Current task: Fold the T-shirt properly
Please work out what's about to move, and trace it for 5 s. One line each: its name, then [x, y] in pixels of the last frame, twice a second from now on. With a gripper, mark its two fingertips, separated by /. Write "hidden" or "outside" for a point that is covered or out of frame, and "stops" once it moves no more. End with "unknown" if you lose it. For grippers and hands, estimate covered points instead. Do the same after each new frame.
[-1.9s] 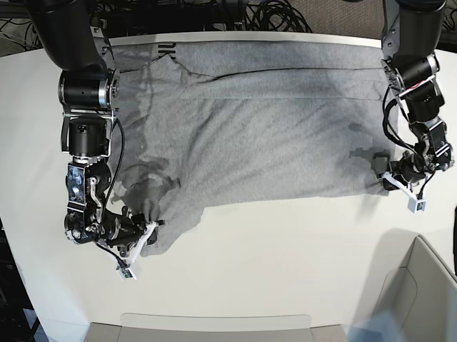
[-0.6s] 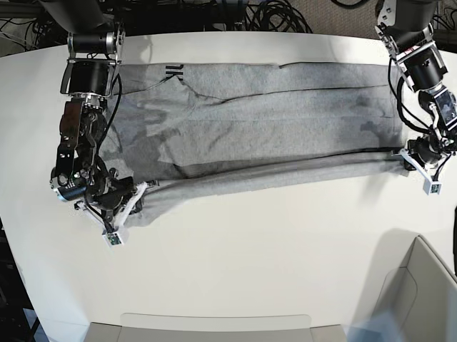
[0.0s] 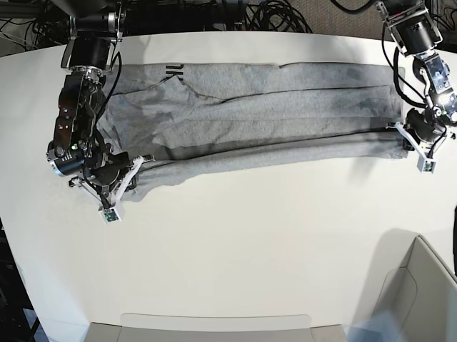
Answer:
grey T-shirt with black lettering: [242, 120] [244, 115] [240, 111] [238, 110] [238, 110] [238, 110] [238, 110] [238, 110] [238, 110] [238, 110] [242, 109]
robot's left gripper: [402, 140]/[401, 140] [411, 131]/[410, 130] [410, 111]/[409, 111] [405, 96]/[404, 96] [418, 94]/[403, 91] [425, 96]/[406, 93] [426, 100]/[406, 97] [408, 103]/[391, 100] [399, 99]/[383, 98] [379, 95]/[374, 93] [398, 95]/[396, 95]
robot's right gripper: [131, 184]/[129, 184] [129, 174]/[127, 174] [121, 150]/[119, 151] [123, 123]/[122, 124] [128, 114]/[118, 116] [129, 115]/[117, 118] [129, 115]/[117, 118] [129, 115]/[117, 118] [129, 118]/[117, 121] stops

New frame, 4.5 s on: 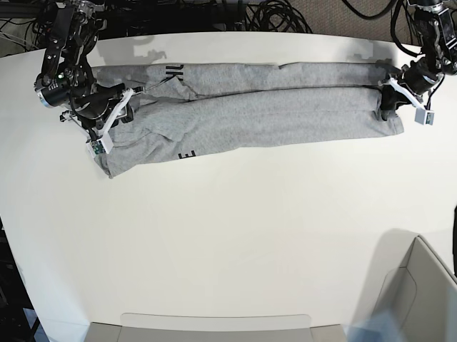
grey T-shirt with black lettering: [238, 110] [242, 109] [245, 109] [247, 109] [240, 109] [238, 109] [230, 109] [224, 110] stops
robot's left gripper: [379, 95]/[374, 93] [398, 95]/[396, 95] [407, 107]/[404, 106] [382, 110]/[379, 108] [357, 107]/[353, 105] [357, 101]/[352, 99] [316, 110]/[312, 107] [288, 109]/[285, 105] [272, 98]/[267, 93] [269, 103]/[260, 92] [312, 104]/[311, 104]

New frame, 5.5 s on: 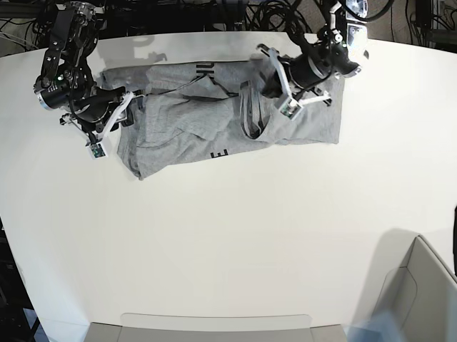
grey T-shirt with black lettering: [223, 110] [223, 110] [223, 110] [223, 110] [224, 109] [219, 108] [214, 107] [189, 116] [198, 117] [223, 112] [230, 110]
robot's left gripper: [266, 84]/[266, 84] [250, 76]/[250, 75] [250, 76]/[250, 75] [250, 76]/[250, 75] [250, 70]/[250, 69] [250, 75]/[250, 74] [251, 76]/[251, 75] [299, 85]/[299, 85] [330, 88]/[330, 88] [344, 90]/[343, 90] [343, 91]/[343, 91]
robot's right gripper: [129, 122]/[117, 125] [114, 137]/[96, 140] [107, 111]/[91, 113] [114, 119]/[103, 117] [148, 120]/[137, 120] [168, 113]/[163, 114] [147, 114]/[145, 114] [105, 138]/[102, 137] [161, 144]/[158, 143] [228, 123]/[226, 123] [247, 112]/[238, 109]

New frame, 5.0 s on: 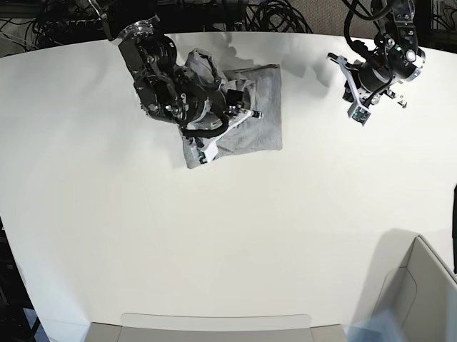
grey T-shirt with black lettering: [230, 110] [231, 106] [232, 104] [232, 104] [233, 104] [233, 104] [232, 105] [233, 122] [243, 119] [251, 119] [252, 119]
robot's left gripper: [343, 91]/[343, 91] [343, 92]/[342, 92] [343, 92]/[342, 92] [344, 93]/[344, 93] [318, 112]/[317, 112] [261, 89]/[260, 89] [243, 45]/[242, 45] [265, 77]/[265, 77] [300, 128]/[300, 128] [316, 177]/[315, 177] [318, 115]/[318, 114]
robot's right gripper: [247, 112]/[238, 109] [271, 131]/[251, 129] [290, 110]/[270, 113] [275, 155]/[254, 160] [176, 146]/[176, 146] [170, 135]/[170, 135] [187, 133]/[187, 133] [177, 133]/[177, 133] [199, 87]/[199, 88] [207, 125]/[207, 126] [228, 129]/[228, 129]

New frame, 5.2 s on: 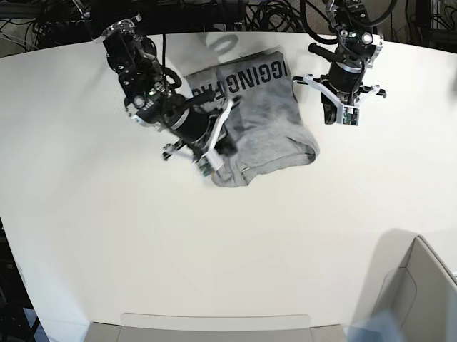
grey T-shirt with black lettering: [253, 119] [253, 119] [254, 126] [320, 158] [356, 167] stops
robot's left gripper: [315, 116]/[314, 116] [235, 128]/[234, 128] [245, 110]/[244, 110] [315, 133]/[315, 133] [353, 144]/[353, 144] [372, 168]/[372, 167] [408, 107]/[407, 107] [404, 55]/[403, 55] [394, 9]/[394, 9] outside outside
robot's right gripper: [225, 158]/[224, 158] [112, 173]/[111, 173] [97, 159]/[97, 159] [103, 153]/[103, 153] [106, 154]/[106, 154] [114, 143]/[114, 143] [152, 85]/[152, 85] [164, 54]/[163, 54] [174, 14]/[174, 15] outside outside

